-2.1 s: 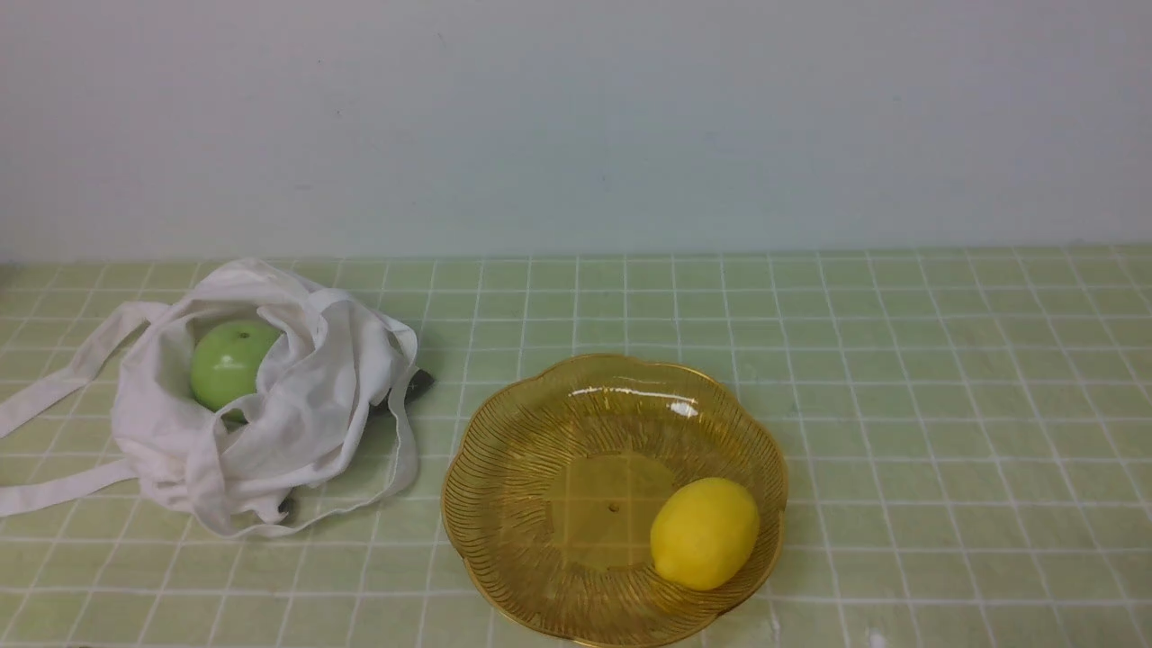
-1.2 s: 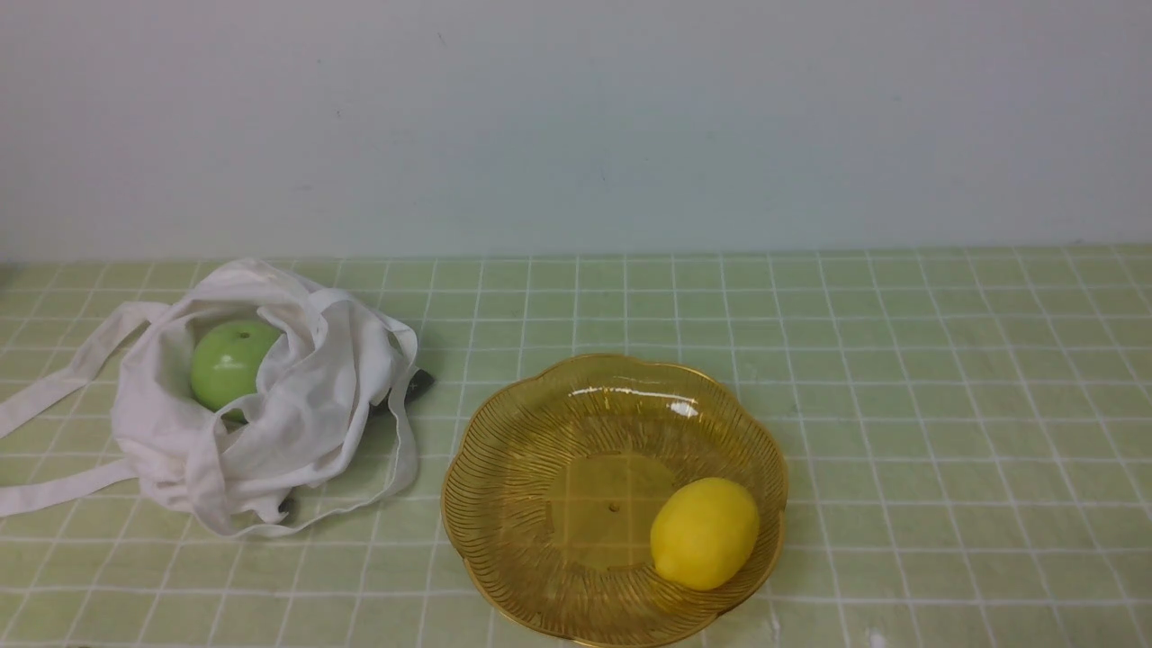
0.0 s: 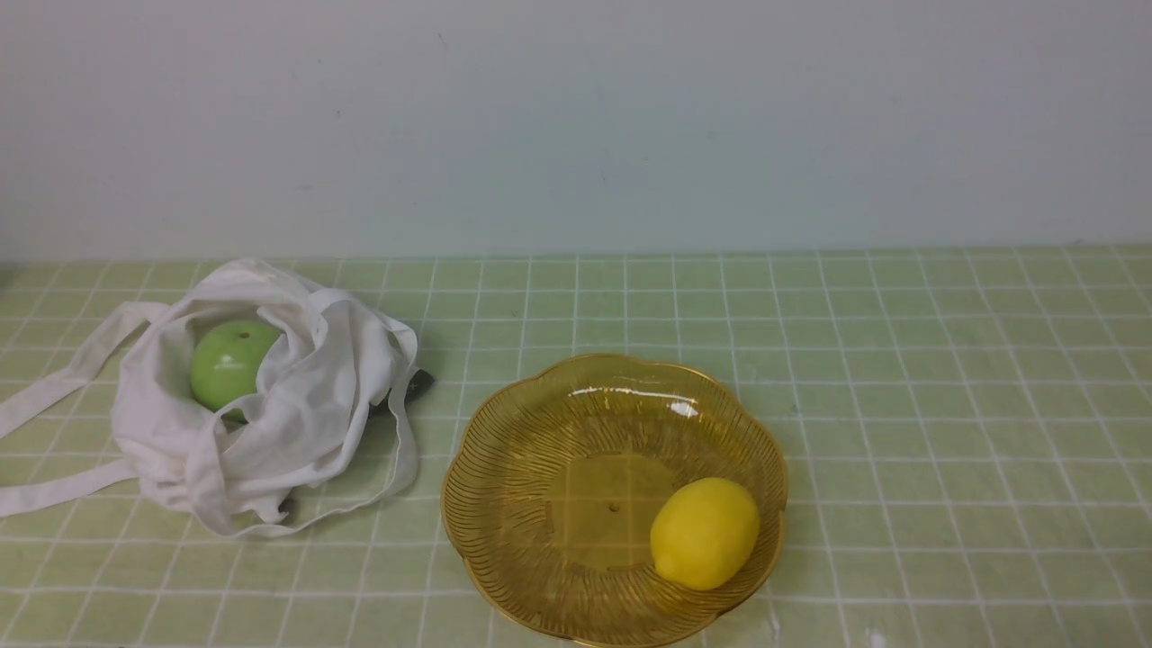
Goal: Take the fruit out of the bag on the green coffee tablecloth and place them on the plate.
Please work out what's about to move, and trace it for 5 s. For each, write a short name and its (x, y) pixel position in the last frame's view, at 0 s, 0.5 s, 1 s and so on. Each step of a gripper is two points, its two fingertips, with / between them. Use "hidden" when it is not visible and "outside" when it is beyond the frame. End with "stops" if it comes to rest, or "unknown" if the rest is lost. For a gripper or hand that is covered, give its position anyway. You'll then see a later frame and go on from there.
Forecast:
robot's left gripper: outside (150, 621)/(150, 621) (137, 526)/(138, 526) (172, 344)/(236, 338) (181, 331)/(257, 325) (180, 338)/(254, 327) (196, 350)/(269, 335) (193, 363)/(270, 350) (191, 370)/(272, 359) (190, 377)/(274, 365) (188, 365)/(270, 357)

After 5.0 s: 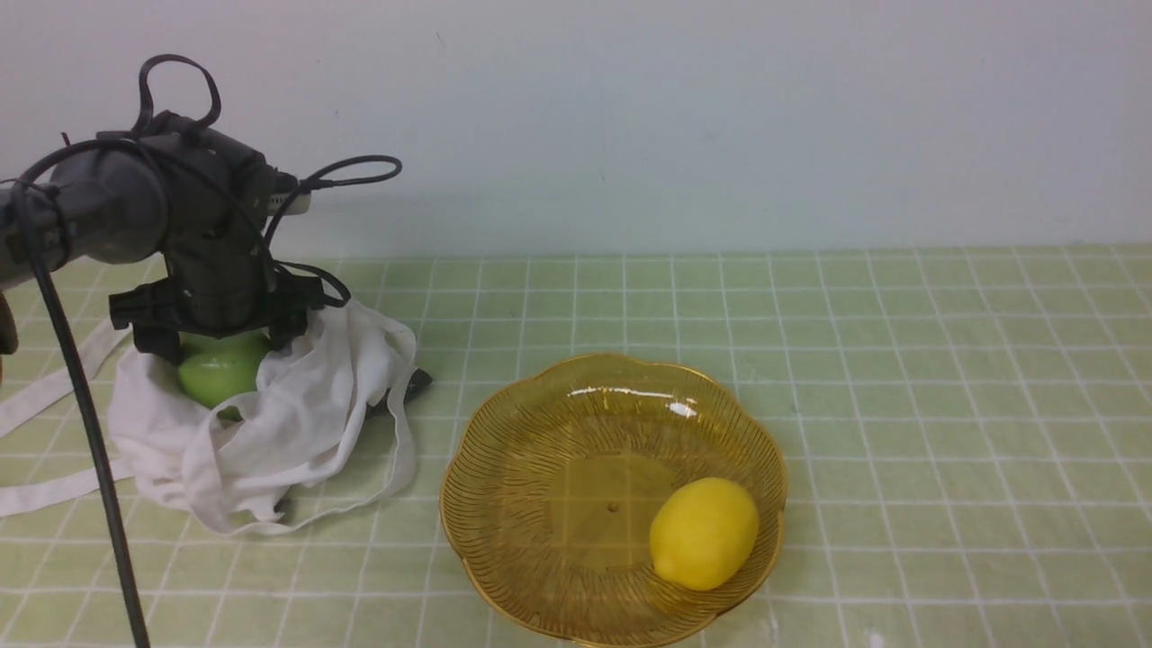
green apple: (223, 365) (194, 290) (360, 344) (525, 399) (627, 441) (634, 463) stops
robot's left gripper: (188, 365)/(270, 357) (142, 265)/(235, 259) (308, 225)/(400, 222) (558, 403)/(639, 421) (580, 398)/(670, 421) (597, 344)/(678, 364) (550, 338)/(550, 338) (389, 442)/(389, 442) (322, 472)/(322, 472) (270, 498)/(270, 498) (64, 633)/(64, 633)

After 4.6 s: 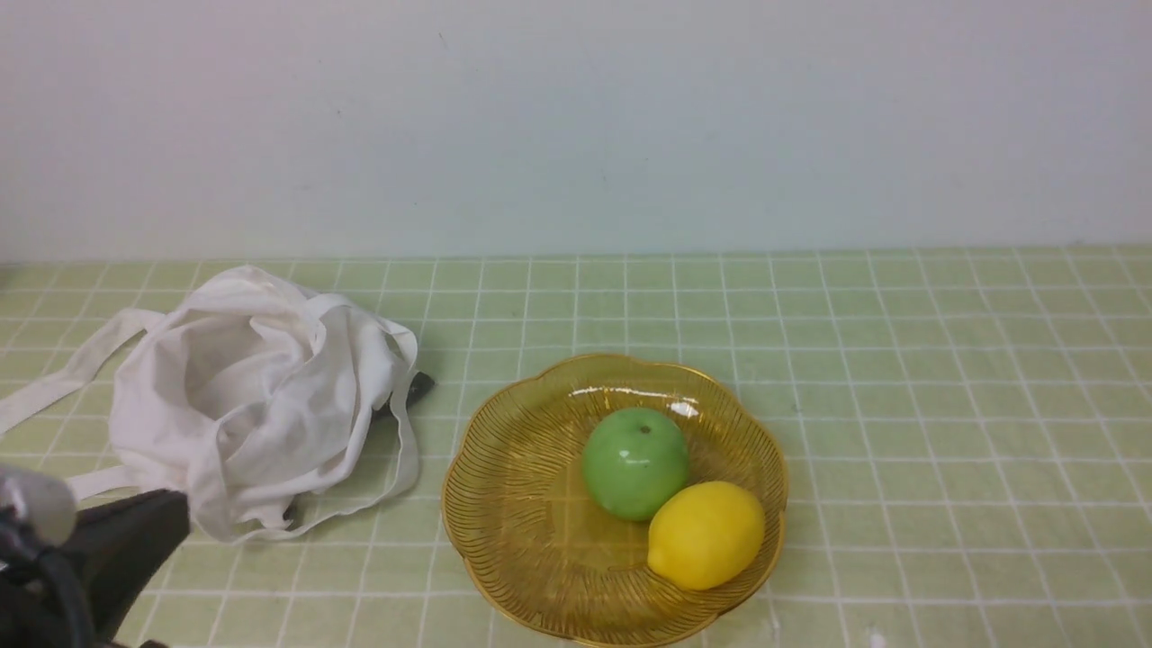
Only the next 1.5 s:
robot's left gripper: (197, 513)/(197, 513) outside outside outside

